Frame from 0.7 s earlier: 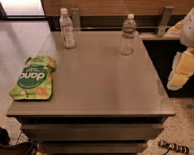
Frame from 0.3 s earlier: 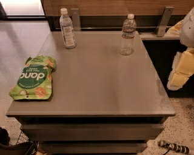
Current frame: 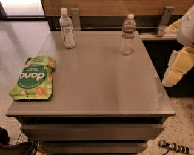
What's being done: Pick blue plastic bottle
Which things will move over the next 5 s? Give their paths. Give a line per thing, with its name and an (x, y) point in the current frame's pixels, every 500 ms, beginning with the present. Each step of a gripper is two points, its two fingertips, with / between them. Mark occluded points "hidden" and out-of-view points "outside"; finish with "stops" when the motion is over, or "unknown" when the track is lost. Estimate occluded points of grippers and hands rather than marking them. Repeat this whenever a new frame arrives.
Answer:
robot gripper: (166, 84)/(165, 31) (136, 76)/(147, 35) (119, 64)/(139, 29) (109, 50)/(136, 18) (104, 47)/(133, 15) (98, 47)/(126, 16) (89, 45)/(116, 17) (79, 41)/(104, 17) (69, 37)/(92, 18) (62, 35)/(85, 17) (57, 35)/(77, 20)

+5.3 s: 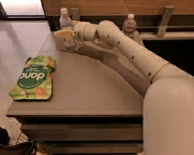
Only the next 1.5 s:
blue-tinted plastic bottle with white label: (68, 29) (67, 30) (66, 30) (63, 26)
robot gripper: (55, 34)/(72, 21) (57, 32)/(69, 23) (57, 31)/(66, 24) (54, 28)/(63, 20)

